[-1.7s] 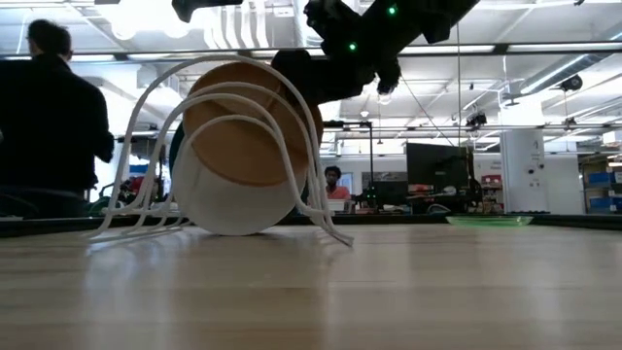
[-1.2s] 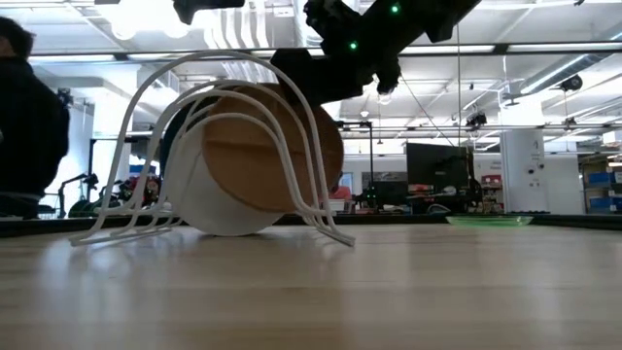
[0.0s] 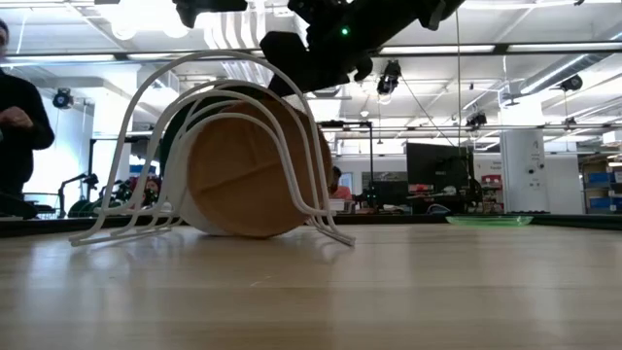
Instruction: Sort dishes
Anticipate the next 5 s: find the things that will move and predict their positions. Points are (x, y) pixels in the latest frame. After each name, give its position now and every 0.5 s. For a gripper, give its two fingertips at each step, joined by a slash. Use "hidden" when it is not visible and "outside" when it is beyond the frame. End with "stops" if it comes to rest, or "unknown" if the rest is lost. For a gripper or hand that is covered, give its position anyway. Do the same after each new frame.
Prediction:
brown divided plate: (259, 168) (252, 171) (247, 173) (246, 173) (245, 173) (240, 173) (229, 172) (222, 172) stops
robot's left gripper: (246, 8)/(246, 8) (246, 11)/(246, 11) (242, 17)/(242, 17) (241, 5)/(241, 5) (241, 3)/(241, 3) (241, 3)/(241, 3) (240, 6)/(240, 6) (241, 9)/(241, 9) (258, 27)/(258, 27) stops
robot's right gripper: (269, 95)/(295, 90) (281, 79)/(307, 73) (322, 109)/(332, 117) (311, 142)/(319, 151) (309, 151)/(313, 156) (303, 133)/(303, 133) (312, 130)/(312, 130) (428, 131)/(428, 131) (581, 145)/(574, 153) outside outside

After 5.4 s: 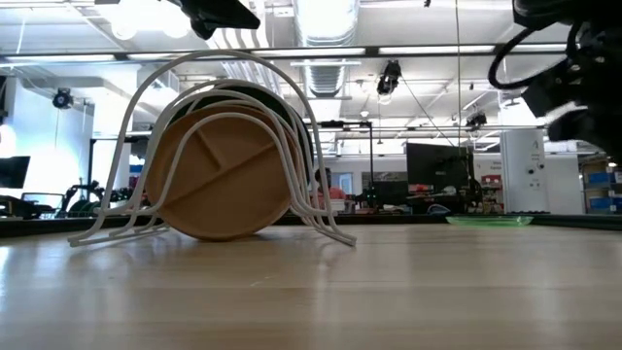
brown divided plate: (222, 172) (222, 172) (222, 172) (222, 172) (222, 172) (222, 172) (223, 168) (224, 160) (225, 153) (250, 103) (274, 54)
white wire dish rack: (216, 151) (216, 151) (216, 151) (216, 151) (216, 151) (216, 151) (220, 150) (227, 149) (233, 148) stops
dark green plate: (236, 158) (236, 158) (236, 158) (236, 158) (235, 158) (234, 158) (222, 157) (203, 155) (185, 154) stops
robot's left gripper: (258, 25)/(258, 25) (261, 16)/(261, 16) (256, 21)/(256, 21) (245, 43)/(245, 43) (194, 91)/(194, 91) (185, 97)/(185, 97) (186, 98)/(186, 98) (186, 99)/(186, 99) (188, 99)/(188, 99) (200, 69)/(200, 69) (208, 29)/(208, 29)
robot's right gripper: outside (409, 108)/(409, 109) (341, 75)/(340, 80) (292, 89)/(295, 95) (279, 108)/(281, 114) (282, 118)/(285, 123) (276, 145)/(279, 149) (277, 142)/(278, 143) (274, 127)/(275, 128) (279, 84)/(280, 86) (311, 31)/(311, 33)

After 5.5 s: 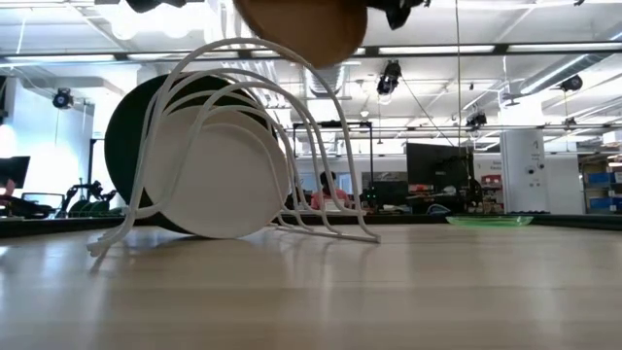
brown divided plate: (298, 5) (275, 80) (265, 135) (275, 160) (275, 160) (277, 161) (278, 161) (279, 161) (279, 161) (280, 164) (283, 169)
white wire dish rack: (237, 149) (237, 149) (237, 149) (237, 149) (238, 149) (241, 150) (244, 150) (245, 151) (245, 151) (249, 152) (257, 155)
white plate: (216, 172) (216, 172) (216, 172) (216, 172) (216, 172) (218, 172) (220, 172) (221, 172) (222, 172) (225, 172) (235, 174)
dark green plate: (188, 154) (188, 154) (188, 154) (188, 154) (188, 154) (190, 154) (192, 154) (192, 154) (194, 154) (203, 156) (225, 160)
robot's left gripper: (182, 6)/(182, 6) (153, 28)/(153, 28) (143, 73)/(143, 73) (124, 115)/(124, 115) (132, 120)/(132, 120) (134, 147)/(134, 147) (143, 157)/(143, 157) (151, 159)/(151, 159) (158, 156)/(158, 156) (171, 148)/(171, 148) (181, 142)/(181, 142)
robot's right gripper: outside (325, 67)/(325, 68) (315, 105)/(316, 109) (330, 70)/(329, 77) (315, 67)/(313, 74) (280, 104)/(278, 108) (275, 105)/(273, 110) (273, 116)/(271, 120) (269, 127)/(269, 127) (284, 132)/(284, 132) (294, 134)/(294, 134)

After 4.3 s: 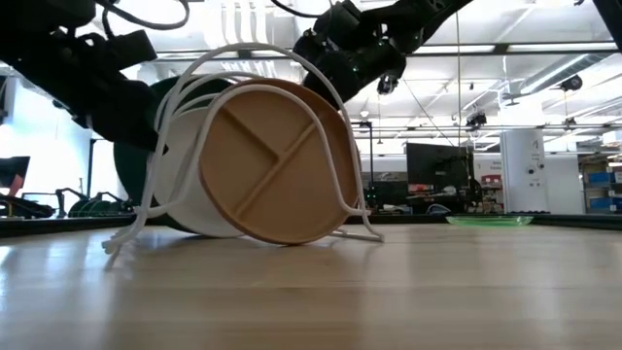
brown divided plate: (279, 161) (281, 167) (287, 171) (297, 173) (302, 174) (307, 175) (317, 174) (317, 174) (317, 174) (311, 173) (306, 173)
white wire dish rack: (246, 151) (253, 154) (264, 157) (278, 160) (284, 161) (290, 163) (300, 162) stops
white plate: (223, 172) (229, 173) (244, 176) (258, 177) (264, 178) (274, 178) (287, 177) stops
dark green plate: (195, 155) (214, 158) (243, 162) (262, 165) (271, 166) (280, 167) (295, 167) (295, 167) (295, 167) (295, 167) hidden
robot's left gripper: (166, 149)/(166, 149) (178, 142)/(178, 142) (184, 140)/(184, 140) (200, 119)/(200, 119) (202, 109)/(202, 109) (202, 109)/(202, 109) (202, 114)/(202, 114) stops
robot's right gripper: (277, 126)/(277, 126) (288, 135)/(288, 135) (306, 142)/(306, 142) (319, 150)/(319, 150) (324, 152)/(324, 152) (333, 154)/(333, 154) (337, 123)/(340, 123) (371, 113)/(373, 115) (380, 134)/(380, 134) (372, 145)/(372, 145) (361, 136)/(361, 136)

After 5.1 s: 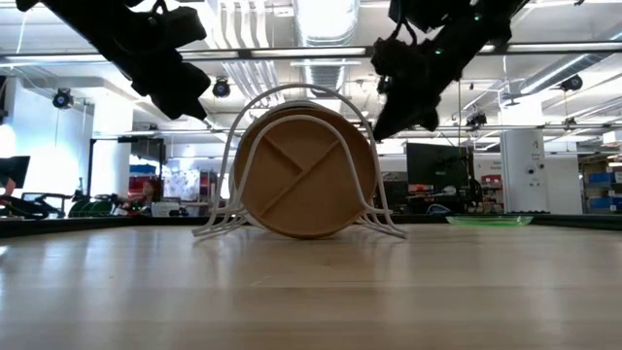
pink plate: hidden hidden hidden hidden hidden (556, 181) (422, 86) (372, 49) (337, 67) (318, 107) (303, 142)
robot's left gripper: (205, 115)/(205, 115) (205, 115)/(205, 115) (205, 116)/(205, 116) (205, 116)/(205, 116) (205, 116)/(205, 116) (205, 116)/(205, 116) (207, 115)/(207, 115) (221, 80)/(221, 80) (217, 86)/(217, 86) stops
robot's right gripper: (371, 139)/(371, 139) (518, 134)/(517, 135) outside outside outside (565, 183)/(565, 183) (459, 84)/(459, 84) (421, 41)/(421, 41) (379, 70)/(379, 70) (359, 106)/(359, 106) (350, 132)/(350, 132)

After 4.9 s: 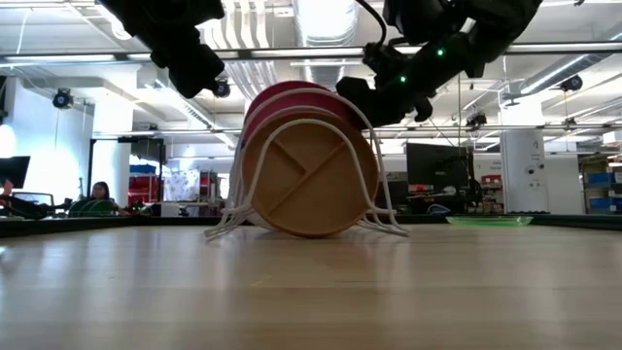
pink plate: (302, 140) (305, 151) (308, 161) (308, 165) (306, 165) stops
robot's right gripper: (352, 130)/(352, 130) (349, 136)/(350, 136) (343, 136)/(349, 137) (337, 131)/(348, 130) (333, 110)/(351, 111) (346, 94)/(365, 98) (383, 135)/(391, 135) (367, 164)/(367, 164) (367, 156)/(367, 156) (420, 146)/(420, 146) (451, 182)/(455, 182)

